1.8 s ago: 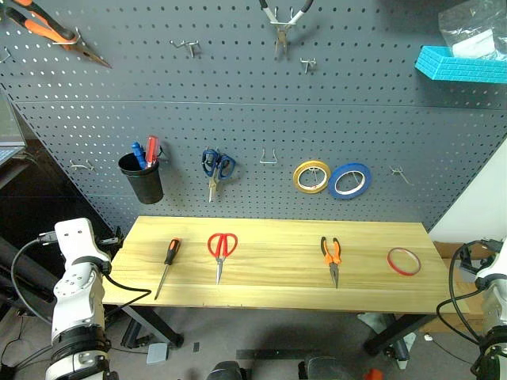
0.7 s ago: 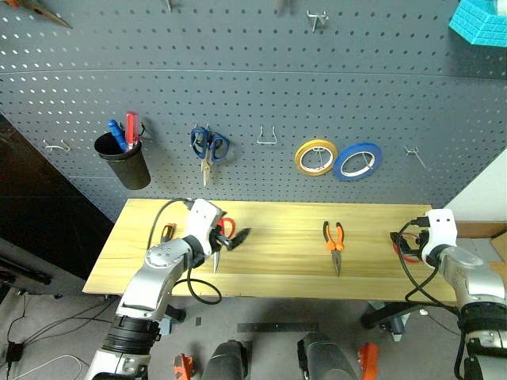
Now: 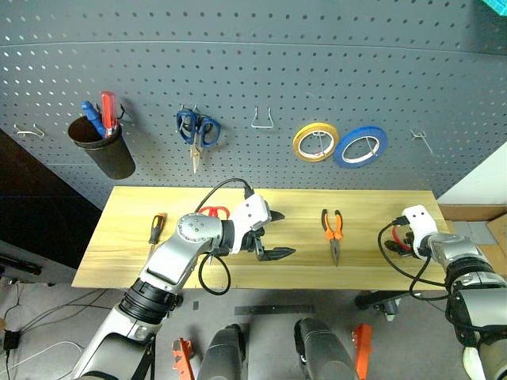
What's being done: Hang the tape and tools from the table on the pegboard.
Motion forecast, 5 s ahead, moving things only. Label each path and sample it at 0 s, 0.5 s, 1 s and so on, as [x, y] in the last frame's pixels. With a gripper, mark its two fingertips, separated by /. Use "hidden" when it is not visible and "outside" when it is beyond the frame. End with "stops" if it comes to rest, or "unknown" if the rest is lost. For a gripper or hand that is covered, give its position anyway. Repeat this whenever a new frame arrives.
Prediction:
red tape roll: [406, 238] [406, 241] [404, 197] [371, 186] [350, 190] [351, 190] [351, 189] [353, 190] [354, 190] [355, 189] [362, 197]
orange-handled pliers: [333, 235] [334, 234] [333, 229] [334, 227] [334, 227] [334, 226] [333, 225] [336, 226] stops
left gripper: [296, 250]/[285, 217] [306, 258]/[299, 222] [326, 242]/[318, 202] [311, 231]/[303, 192] [274, 226]/[266, 193] [264, 224]/[253, 193] [267, 223]/[256, 192] [268, 223]/[256, 192] [269, 222]/[257, 191] stops
right gripper: [385, 244]/[411, 235] [391, 248]/[409, 239] [406, 202]/[419, 192] [397, 189]/[408, 181] [357, 205]/[372, 194] [339, 205]/[360, 196] [336, 201]/[356, 193] [350, 206]/[365, 197] [351, 207]/[365, 198] [347, 207]/[363, 198] [352, 212]/[366, 202]

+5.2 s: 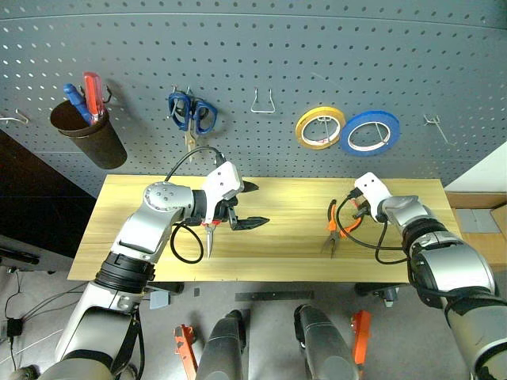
red tape roll: [366, 201] [384, 205] [391, 216] [393, 168] [441, 134] [442, 127] [422, 131] [416, 133] stops
left gripper: [270, 220]/[259, 188] [273, 219]/[261, 188] [282, 217]/[269, 186] [300, 206]/[285, 173] [324, 196]/[308, 158] [317, 198]/[303, 160] [290, 203]/[277, 166] [260, 214]/[252, 180] [259, 217]/[254, 183] stops
right gripper: [354, 215]/[367, 204] [370, 221]/[380, 209] [377, 233]/[386, 225] [368, 183]/[377, 180] [410, 148]/[418, 146] [395, 155]/[415, 151] [350, 186]/[389, 181] [317, 229]/[359, 225] [315, 242]/[353, 241] [308, 239]/[342, 241] [315, 240]/[339, 241]

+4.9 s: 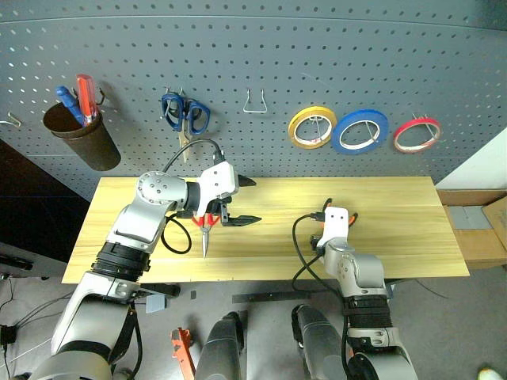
red tape roll: [417, 135] [417, 135] [413, 133] [412, 133] [412, 132] [413, 132] [414, 134] [418, 138] [419, 145] stops
orange-handled pliers: [335, 225] [330, 226] [332, 226] [331, 226] [330, 225] [329, 224] [305, 170] [276, 93] [253, 36] [256, 74] [268, 94]
left gripper: [262, 218]/[257, 184] [263, 219]/[257, 184] [264, 220]/[258, 185] [262, 219]/[255, 185] [258, 218]/[249, 185] [254, 216]/[244, 185] [234, 202]/[215, 175] [214, 188]/[187, 165] [215, 180]/[188, 155] [231, 171]/[204, 145] [233, 172]/[206, 146]
right gripper: [313, 240]/[339, 241] [326, 239]/[338, 240] [324, 241]/[345, 237] [320, 230]/[344, 226] [320, 225]/[340, 222] [321, 220]/[336, 218] [299, 171]/[313, 168] [270, 101]/[285, 96] [245, 44]/[261, 40] [250, 84]/[265, 78] [251, 126]/[295, 114]

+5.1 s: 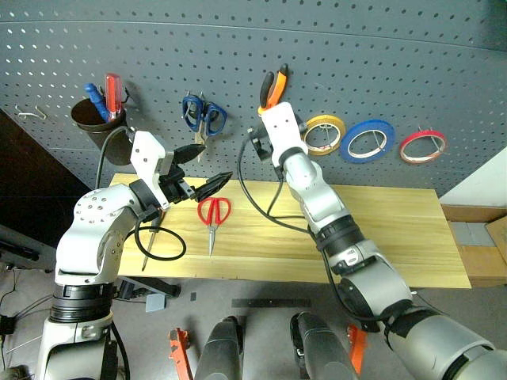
red scissors: [213, 220] [213, 220] [212, 221] [210, 221] [207, 218] [200, 200] [191, 175] [182, 150] [190, 144] [192, 144] [190, 131]
left gripper: [233, 172]/[206, 146] [218, 208]/[188, 194] [218, 228]/[187, 224] [213, 235]/[196, 233] [207, 229]/[199, 228] [198, 212]/[193, 211] [188, 190]/[182, 189] [178, 168]/[172, 166] [184, 160]/[178, 158] [188, 159]/[181, 157] [187, 221]/[151, 215]
right gripper: [251, 131]/[299, 119] [244, 195]/[279, 178] [245, 226]/[270, 202] [253, 229]/[274, 200] [265, 221]/[284, 189] [271, 207]/[294, 173] [269, 194]/[291, 155] [267, 180]/[289, 137] [262, 175]/[285, 132] [254, 172]/[278, 128] [241, 216]/[264, 182]

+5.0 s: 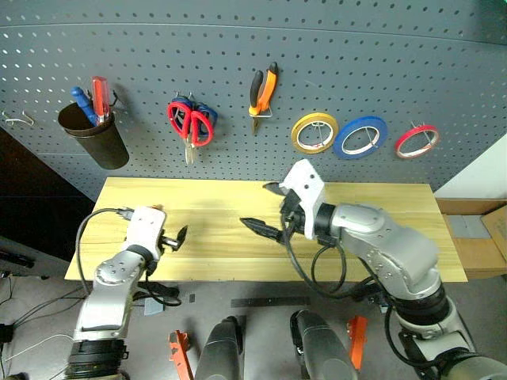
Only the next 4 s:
red tape roll: [417, 142] [418, 138] [419, 133] [419, 135] [420, 141] [421, 146] [420, 147] [416, 149] [402, 156]
orange-handled pliers: [261, 95] [261, 89] [257, 83] [258, 85] [263, 90] [269, 96] [268, 97] [267, 101] [261, 115]
red scissors: [190, 130] [187, 124] [180, 120] [182, 121] [189, 124] [196, 127] [196, 128] [196, 131] [196, 142]
black and orange screwdriver: [149, 234] [146, 233] [138, 234] [133, 236] hidden hidden [71, 61] [96, 111] [103, 127]
left gripper: [187, 226]/[149, 219] [148, 221]/[111, 218] [149, 219]/[124, 218] [124, 184]/[113, 183] [86, 92]/[73, 92] [49, 0]/[33, 0] [73, 29]/[43, 31] [101, 48]/[33, 48] [170, 105]/[107, 112]
right gripper: [240, 219]/[263, 186] [211, 220]/[235, 193] [204, 211]/[226, 181] [205, 196]/[227, 161] [212, 170]/[234, 127] [219, 145]/[241, 93] [214, 142]/[235, 89] [227, 157]/[246, 107] [268, 191]/[292, 154]

